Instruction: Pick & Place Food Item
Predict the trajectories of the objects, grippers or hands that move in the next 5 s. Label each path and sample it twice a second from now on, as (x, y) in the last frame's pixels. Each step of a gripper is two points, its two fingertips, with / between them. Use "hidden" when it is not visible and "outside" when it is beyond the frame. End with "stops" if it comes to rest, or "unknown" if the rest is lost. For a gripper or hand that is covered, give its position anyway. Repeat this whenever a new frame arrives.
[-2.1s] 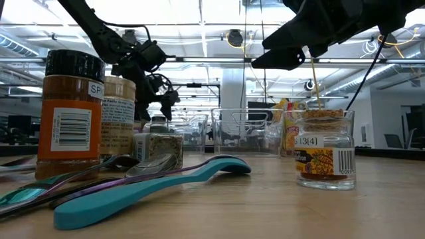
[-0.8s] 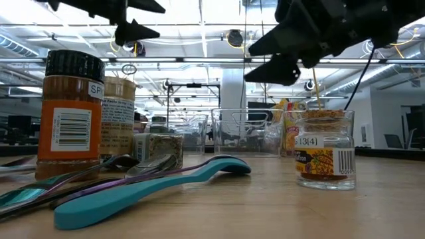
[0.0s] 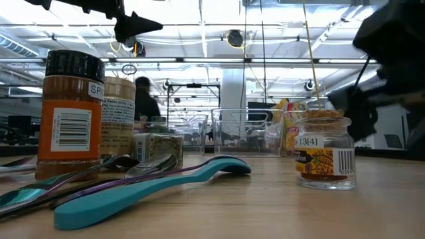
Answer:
small glass saffron jar with cork lid: (325, 150) (312, 149) (307, 149) (297, 147) (277, 145) (282, 147) (282, 147) (282, 147) (279, 147) (269, 147) (267, 146)
robot's left gripper: (164, 25)/outside (182, 7)/outside (183, 10)/outside (190, 12)/outside (194, 10)/outside (194, 11)/outside (194, 13)/outside (194, 12)/outside (194, 13)/outside (192, 9)/outside (195, 2)/outside
robot's right gripper: (398, 140)/(326, 143) (345, 159)/(293, 166) (310, 138)/(279, 142) (292, 112)/(277, 114) (271, 151)/(265, 147) (283, 150)/(273, 144) (328, 160)/(317, 159) (310, 179)/(301, 171) (298, 178)/(291, 173) (292, 169)/(289, 167) (284, 173)/(276, 169)

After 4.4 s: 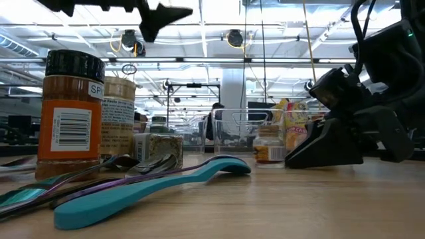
small glass saffron jar with cork lid: (269, 147) (268, 146) (266, 146) (264, 146) (263, 144) (263, 144) (263, 145) (263, 145) (261, 139) (241, 92) (203, 54)
robot's left gripper: (193, 11)/outside (195, 2)/outside (195, 2)/outside (196, 0)/outside (218, 48)/(217, 16) (257, 103)/(263, 93) (255, 119)/(263, 115) (262, 131)/(269, 128) (261, 132)/(266, 130) (253, 62)/(256, 56) (194, 44)/(199, 41)
robot's right gripper: (292, 169)/(288, 167) (289, 173)/(282, 169) (271, 167)/(265, 162) (267, 163)/(264, 160) (264, 159)/(262, 157) stops

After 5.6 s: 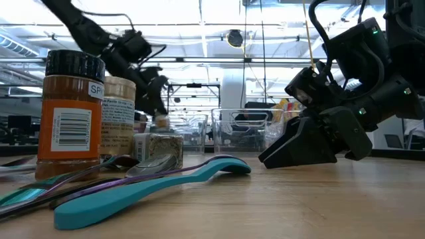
small glass saffron jar with cork lid: (161, 126) (146, 135) (144, 136) stops
seasoning jar with white cap: (158, 151) (158, 151) (158, 151) (158, 151) (158, 151) (158, 151) (158, 151) (158, 151) (157, 152) (179, 151) (190, 150)
robot's left gripper: (160, 116)/(167, 113) (151, 125)/(159, 122) (148, 125)/(156, 123) (143, 129)/(155, 127) (156, 117)/(167, 112) (172, 77)/(178, 64) (149, 22)/outside (139, 11)/outside stops
robot's right gripper: (266, 161)/(262, 158) (264, 159)/(261, 156) (264, 159)/(261, 156) (264, 159)/(261, 156) (264, 159)/(261, 156) (266, 160)/(262, 157) (246, 123)/(240, 132) (175, 79)/(189, 89) (163, 129)/(179, 130) (200, 138)/(212, 136) (209, 125)/(220, 123)

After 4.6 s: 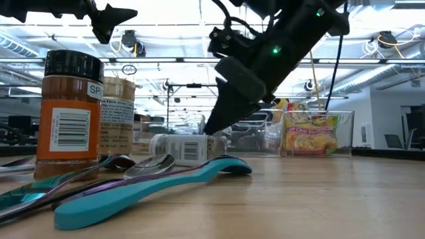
seasoning jar with white cap: (189, 150) (190, 150) (187, 149) (186, 149) (186, 149) (185, 146) (199, 92) (250, 4) hidden hidden (245, 0)
robot's left gripper: (139, 12)/outside (139, 12)/outside (139, 12)/outside (139, 12)/outside (140, 14)/outside (141, 13)/outside (141, 10)/outside outside outside outside outside
robot's right gripper: (212, 131)/(223, 127) (203, 130)/(215, 129) (220, 163)/(227, 157) (214, 159)/(218, 151) (197, 141)/(199, 132) (202, 150)/(205, 147) (216, 91)/(217, 96) (264, 3)/(262, 17) outside outside outside

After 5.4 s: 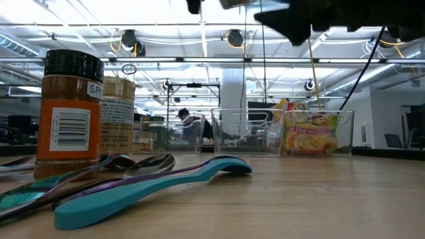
seasoning jar with white cap: (230, 0) (236, 0) (235, 11) (234, 23) (233, 30) (233, 35) (234, 39) (234, 41) (233, 37) (234, 31) (234, 27)
robot's left gripper: outside outside outside outside outside (225, 15)/outside (225, 15)/outside (222, 19)/outside (220, 14)/outside (218, 8)/outside (224, 11)/outside
robot's right gripper: outside/(254, 17) outside/(238, 18) outside/(230, 15) (229, 39)/(230, 49) (228, 42)/(229, 52) (230, 49)/(231, 58) (230, 47)/(231, 57) (230, 48)/(231, 58) (230, 46)/(230, 56) (230, 43)/(230, 54) (230, 37)/(230, 48)

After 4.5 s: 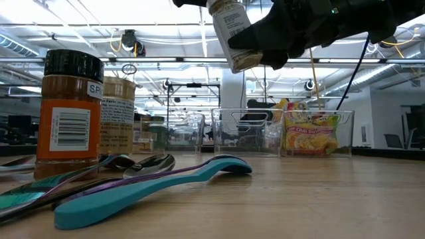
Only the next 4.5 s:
seasoning jar with white cap: (234, 31) (234, 27) (232, 22) (218, 15) (180, 41) (173, 93) (166, 123) (152, 132) stops
robot's left gripper: (218, 8)/outside (224, 11)/outside (230, 20)/outside (223, 10)/outside (173, 26)/(180, 21) (172, 87)/(180, 85) (170, 116)/(179, 116) (150, 121)/(160, 121) (151, 118)/(160, 118) (149, 122)/(159, 122)
robot's right gripper: (230, 43)/(230, 54) (230, 37)/(230, 48) (229, 35)/(229, 46) (229, 32)/(228, 43) (239, 25)/(237, 45) (240, 27)/(237, 47) stops

